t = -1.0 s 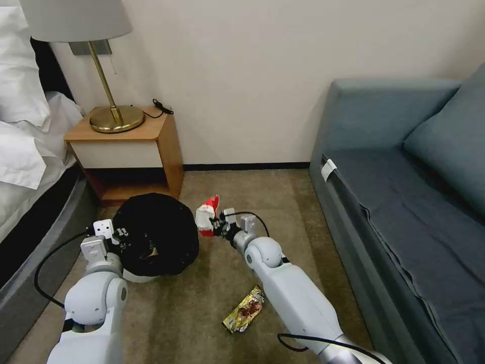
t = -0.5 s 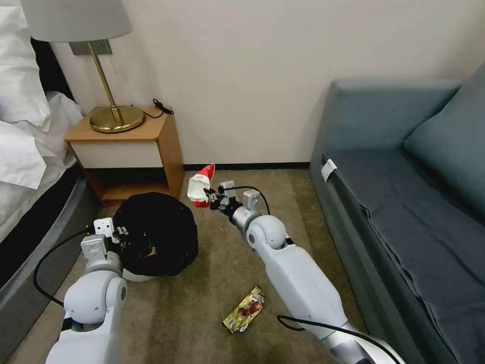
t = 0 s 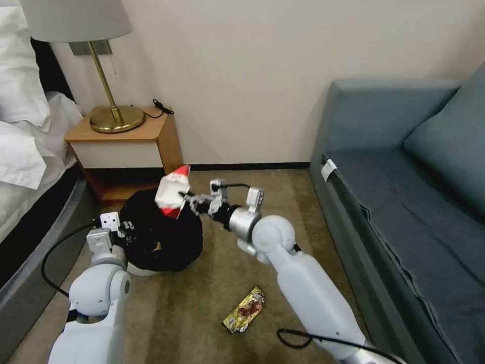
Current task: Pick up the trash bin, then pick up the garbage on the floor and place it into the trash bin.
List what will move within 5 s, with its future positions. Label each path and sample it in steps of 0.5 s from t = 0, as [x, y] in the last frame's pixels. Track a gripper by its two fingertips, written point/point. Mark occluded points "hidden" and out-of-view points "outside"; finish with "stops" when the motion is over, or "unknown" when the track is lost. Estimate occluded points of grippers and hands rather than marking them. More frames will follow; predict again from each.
trash bin with black liner: [160, 232] [170, 228] [162, 232] [154, 235] [146, 238] [143, 240] [145, 240] [148, 240] stops
red and white wrapper: [173, 192] [164, 221] [159, 228] [153, 235] [147, 242] [144, 243] [146, 244] [148, 244] stops
gold snack wrapper: [244, 310] [244, 310] [244, 310] [244, 310] [244, 310] [244, 310] [244, 310] [243, 309] [242, 308] [243, 303] [239, 289]
robot's left gripper: [123, 218]/[125, 218] [133, 215]/[135, 214] [133, 217]/[135, 216] [117, 223]/[118, 222] [109, 225]/[111, 224] [106, 226]/[107, 226] [107, 226]/[109, 226] [110, 228]/[112, 227] stops
robot's right gripper: [182, 194]/[182, 194] [172, 224]/[172, 224] [187, 223]/[175, 225] [237, 234]/[213, 241] [253, 275]/[229, 286] [270, 292]/[248, 307] [260, 295]/[238, 310] [263, 294]/[242, 310] [256, 298]/[241, 309] [250, 300]/[247, 303] [247, 288]/[247, 288]

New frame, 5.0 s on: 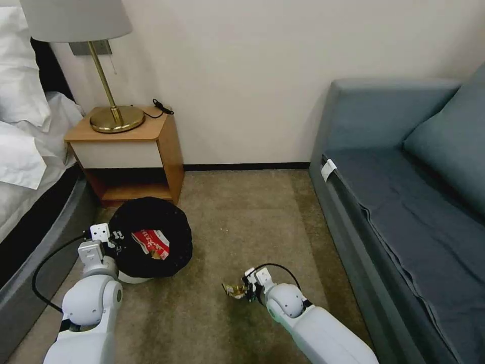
trash bin with black liner: [150, 240] [153, 239] [159, 239] [164, 240] [167, 242] [168, 243] [158, 251] [152, 257] stops
red and white wrapper: [151, 244] [154, 243] [160, 244] [165, 245] [170, 245] [177, 244] [169, 250] [162, 255] stops
gold snack wrapper: [239, 289] [213, 235] [179, 226] [168, 241] [171, 255] hidden hidden hidden hidden hidden hidden
robot's left gripper: [113, 227]/[114, 227] [118, 228]/[120, 227] [122, 226]/[124, 226] [129, 230]/[130, 229] [129, 231]/[131, 231] [132, 239]/[134, 238] [123, 253]/[124, 252] [108, 264]/[116, 258] [77, 246]/[105, 232] [107, 211]/[142, 207] [147, 216]/[178, 216]
robot's right gripper: [247, 288]/[247, 288] [224, 231]/[224, 231] [180, 216]/[180, 216] [174, 237]/[171, 239] [186, 220]/[169, 228] [246, 181]/[221, 183] [266, 198]/[241, 200] [260, 206]/[236, 208] [267, 207]/[242, 208] [281, 218]/[258, 214] [284, 228]/[261, 222]

